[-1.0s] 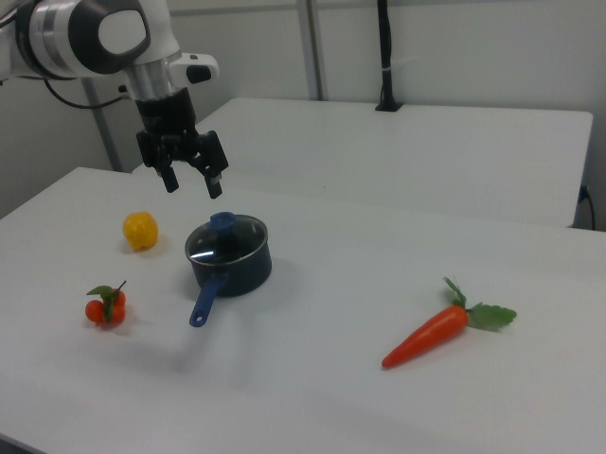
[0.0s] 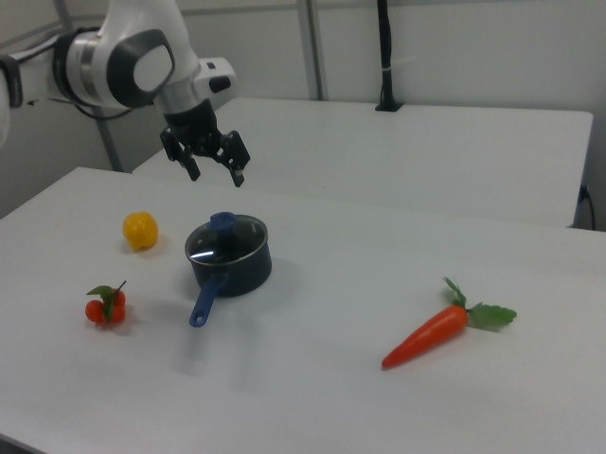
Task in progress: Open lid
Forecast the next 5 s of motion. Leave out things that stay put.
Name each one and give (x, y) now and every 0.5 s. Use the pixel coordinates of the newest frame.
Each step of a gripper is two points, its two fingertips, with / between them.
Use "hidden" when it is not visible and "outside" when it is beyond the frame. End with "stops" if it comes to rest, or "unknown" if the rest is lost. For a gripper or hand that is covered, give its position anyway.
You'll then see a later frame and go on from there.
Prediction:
glass lid with blue knob: (226, 238) (226, 238) (226, 238) (226, 238) (226, 238) (228, 237) (238, 231) (251, 241) (266, 281) (281, 321) (288, 340)
gripper: (239, 184)/(199, 179) (232, 208)/(192, 207) (235, 219)/(197, 218) (235, 226)/(201, 224) (236, 227)/(206, 225) (234, 227)/(210, 226) (237, 212)/(212, 211) (268, 232)/(242, 228) (296, 299)/(270, 291) (294, 324)/(269, 315) (299, 326)/(272, 316)

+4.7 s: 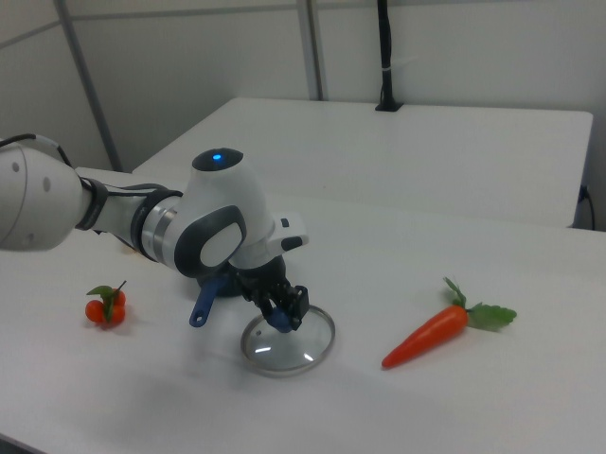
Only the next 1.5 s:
gripper: (297, 325)/(273, 316) (305, 320)/(267, 307) (299, 258)/(258, 248) (213, 192)/(170, 187)

